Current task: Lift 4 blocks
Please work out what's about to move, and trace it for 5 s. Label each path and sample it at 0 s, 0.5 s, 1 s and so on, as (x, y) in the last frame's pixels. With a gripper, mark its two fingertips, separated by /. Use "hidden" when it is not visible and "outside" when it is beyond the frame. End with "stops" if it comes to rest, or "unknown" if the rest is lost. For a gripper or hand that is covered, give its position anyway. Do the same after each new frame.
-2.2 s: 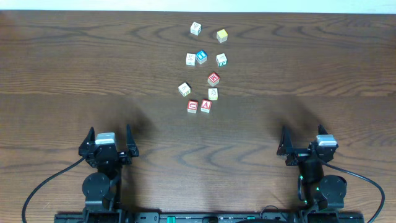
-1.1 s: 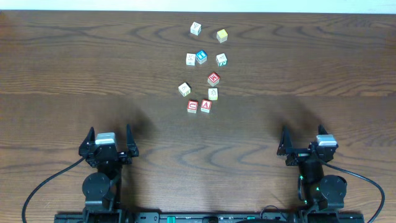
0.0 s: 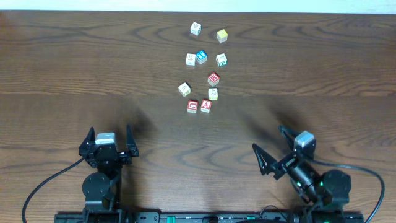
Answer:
robot's right gripper: (254, 143)/(278, 127) (258, 95)/(284, 88) (258, 78)/(284, 76) (239, 81)/(267, 77) (219, 75)/(244, 76) (196, 86)/(220, 87) (204, 87)/(220, 88) (209, 87)/(222, 89) (211, 89)/(222, 90) (213, 91)/(219, 92) (230, 80)/(237, 81)

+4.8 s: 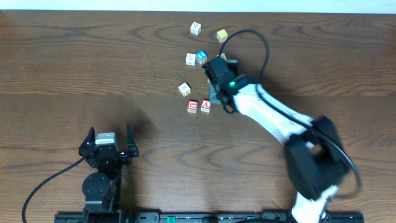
robot's right gripper: (222, 90)/(230, 90) (232, 101)/(239, 101) (218, 129)/(225, 129) (220, 132)/(227, 133) (219, 132)/(226, 131) (209, 129)/(229, 128) (200, 115)/(227, 110) (205, 96)/(227, 95) (201, 103)/(219, 104) (199, 94)/(216, 94) (198, 92)/(215, 93)

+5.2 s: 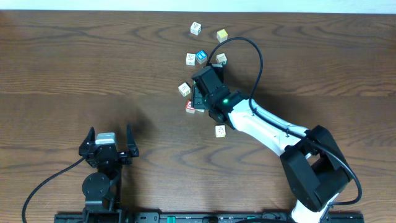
robot's right gripper: (195, 93)/(212, 94) (196, 95)/(212, 98) (199, 98)/(206, 100) (200, 99)/(206, 100) (202, 99)/(208, 100) (205, 100)/(213, 101) (205, 103)/(219, 103) (205, 108)/(218, 104) (204, 110)/(215, 104) (211, 110)/(221, 103) (213, 108)/(218, 104)

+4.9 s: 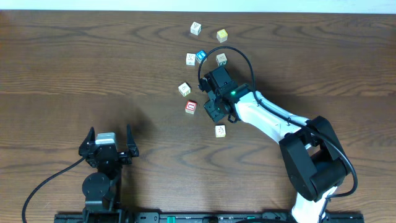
robot's right gripper: (212, 108)/(219, 104) (212, 107)/(218, 104) (215, 105)/(221, 102) (244, 101)/(251, 100) (236, 123)/(242, 123) (230, 127)/(236, 127) (225, 124)/(231, 124) (225, 127)/(233, 127) (221, 126)/(235, 126) (205, 103)/(229, 99) (199, 82)/(220, 74)

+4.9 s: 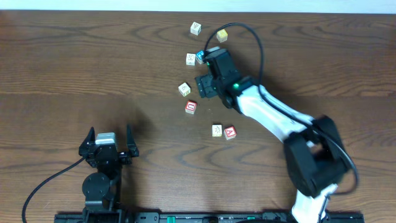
robot's right gripper: (200, 81)/(222, 73) (209, 72)/(227, 65) (209, 76)/(224, 69) (207, 73)/(224, 65) (201, 79)/(216, 70) (202, 86)/(214, 79) (203, 85)/(213, 79) (205, 82)/(213, 77) (208, 81)/(212, 78) (242, 49)/(249, 47) (252, 110)/(259, 110)

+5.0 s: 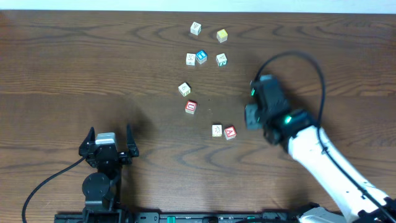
robot's left gripper: (95, 128)/(127, 125) (94, 128)/(127, 125) (94, 128)/(127, 125) (94, 128)/(127, 125) (94, 128)/(127, 125) (94, 128)/(127, 125) (94, 128)/(127, 125) (94, 128)/(127, 125) (104, 117)/(137, 119) (128, 81)/(159, 89) (169, 88)/(195, 96)
robot's right gripper: (252, 110)/(259, 110) (241, 126)/(248, 126) (234, 131)/(240, 131) (232, 128)/(242, 127) (234, 129)/(242, 129) (231, 127)/(244, 127) (225, 121)/(244, 119) (237, 98)/(249, 97) (272, 75)/(290, 76) (276, 78)/(297, 79) (286, 77)/(307, 79)

